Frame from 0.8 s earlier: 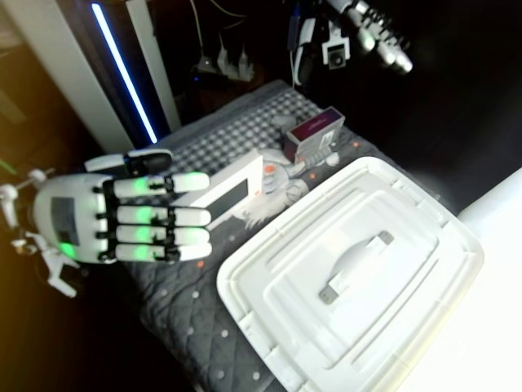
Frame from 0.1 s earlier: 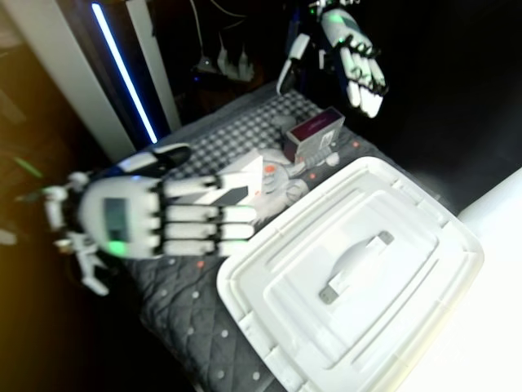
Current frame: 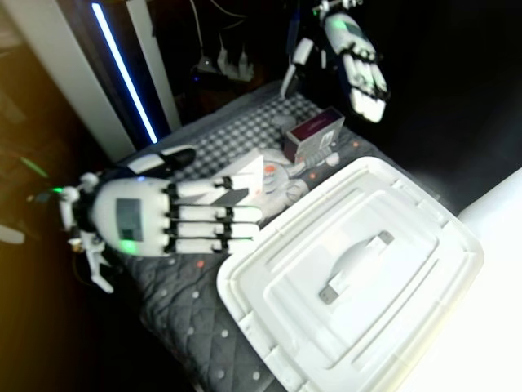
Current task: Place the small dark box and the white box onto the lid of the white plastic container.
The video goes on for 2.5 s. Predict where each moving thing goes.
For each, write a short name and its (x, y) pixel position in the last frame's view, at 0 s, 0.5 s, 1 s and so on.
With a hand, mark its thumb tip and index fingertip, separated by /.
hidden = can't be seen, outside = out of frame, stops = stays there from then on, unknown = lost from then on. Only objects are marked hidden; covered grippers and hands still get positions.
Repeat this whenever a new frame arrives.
white box with dark panel: (219, 195) (222, 195) (222, 193) (224, 178) (244, 171) (299, 212)
small dark maroon box: (314, 136) (314, 136) (312, 134) (315, 127) (361, 125) (393, 150)
left robot hand: (194, 153)/(254, 180) (195, 179)/(244, 196) (196, 194)/(236, 204) (199, 178)/(236, 186) (214, 165)/(252, 180) (291, 194)/(331, 210)
right robot hand: (283, 96)/(358, 112) (277, 111)/(341, 143) (283, 119)/(322, 155) (302, 111)/(315, 142) (346, 105)/(366, 137) (372, 134)/(400, 167)

